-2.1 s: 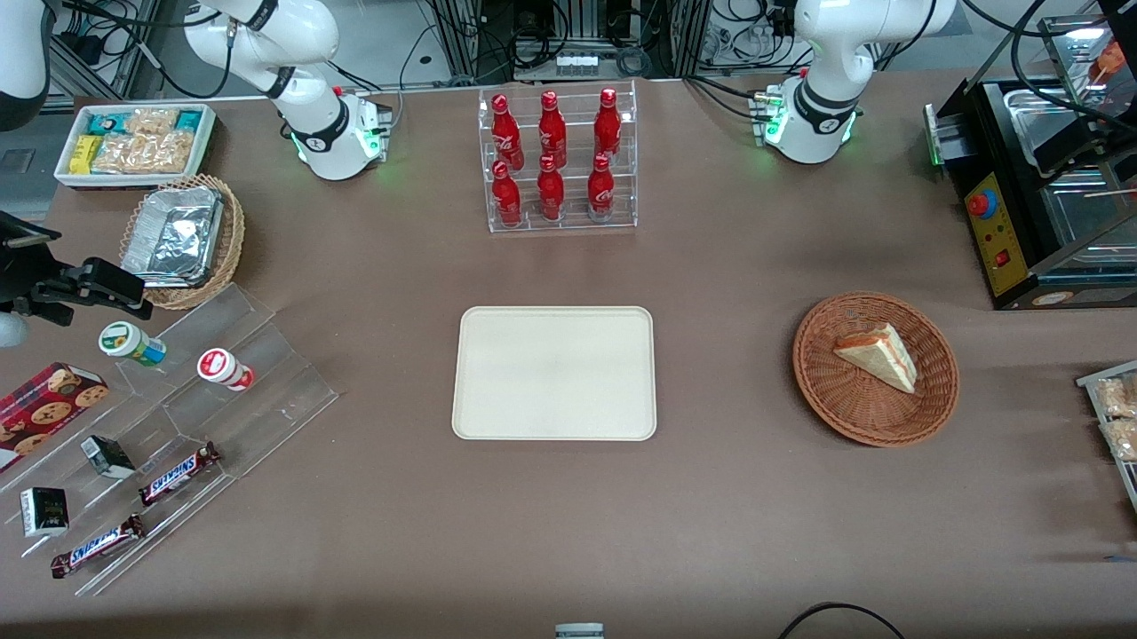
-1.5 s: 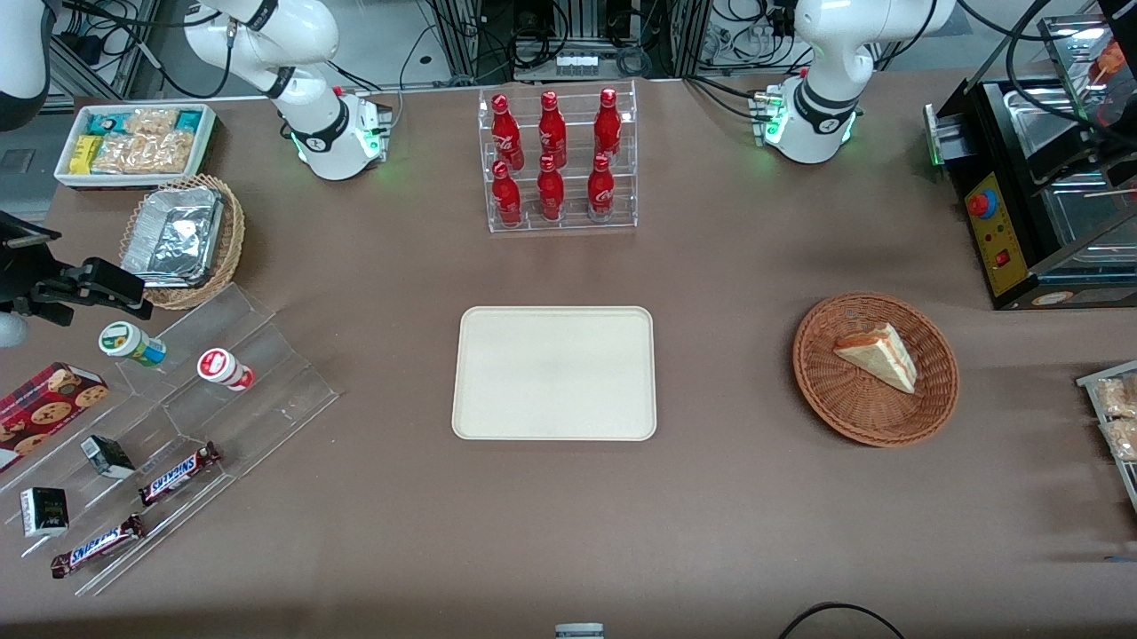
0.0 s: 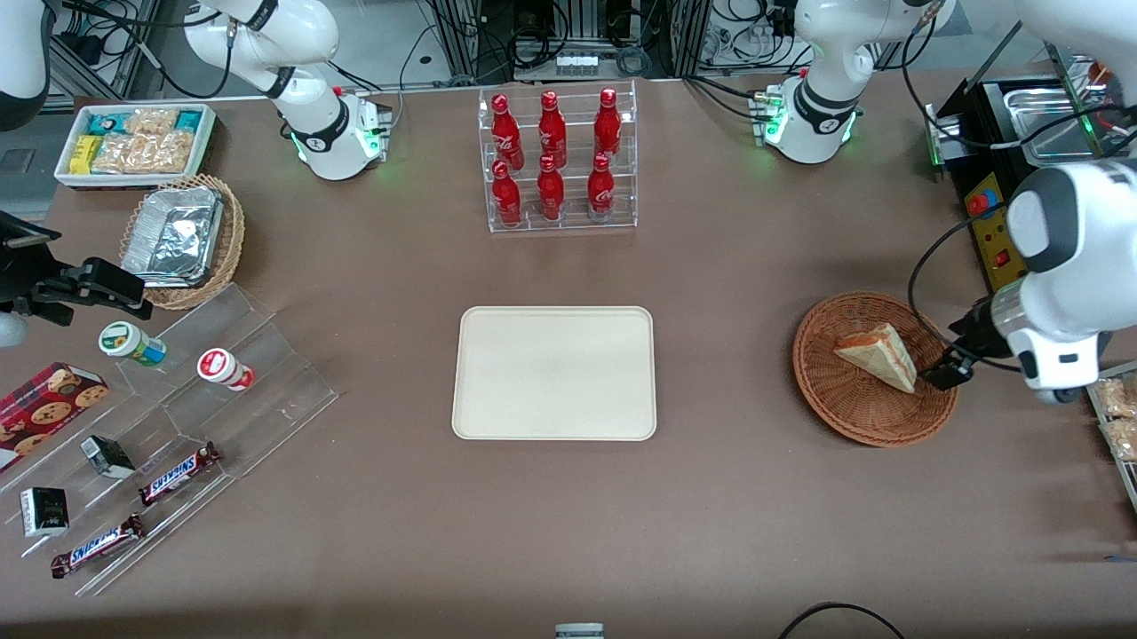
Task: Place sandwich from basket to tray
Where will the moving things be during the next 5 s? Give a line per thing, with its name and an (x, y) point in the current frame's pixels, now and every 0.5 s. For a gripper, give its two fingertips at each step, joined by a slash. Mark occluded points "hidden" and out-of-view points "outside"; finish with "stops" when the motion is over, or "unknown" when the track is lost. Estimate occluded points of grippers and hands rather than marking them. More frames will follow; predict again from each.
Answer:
triangular sandwich: (879, 355) (879, 355) (879, 355) (879, 355) (879, 356) (881, 357) (888, 353) (884, 344) (821, 342) (739, 346) (658, 359)
gripper: (926, 375)/(954, 332) (891, 388)/(915, 346) (881, 375)/(904, 334) (874, 370)/(895, 330) (873, 368)/(890, 334) (877, 355)/(881, 347) (889, 347)/(893, 339) (887, 332)/(893, 324) (816, 319)/(825, 312) (720, 316)/(730, 312) (638, 328)/(648, 325)

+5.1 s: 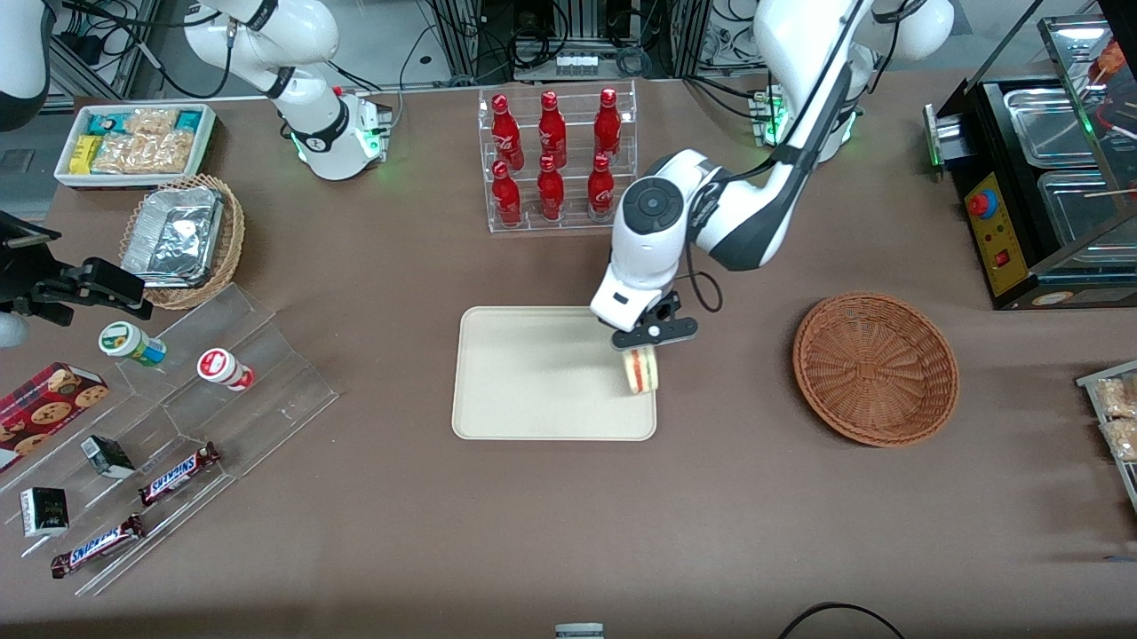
triangular sandwich: (640, 362) (621, 370) (613, 376) stops
gripper: (630, 331)/(640, 329) (611, 343)/(620, 342) (606, 353)/(618, 352) (591, 355)/(632, 351) (588, 354)/(638, 349) (607, 336)/(661, 327) (685, 323)/(745, 304) (767, 307)/(828, 280) (875, 283)/(937, 255) (909, 255)/(974, 232) (922, 245)/(990, 226)

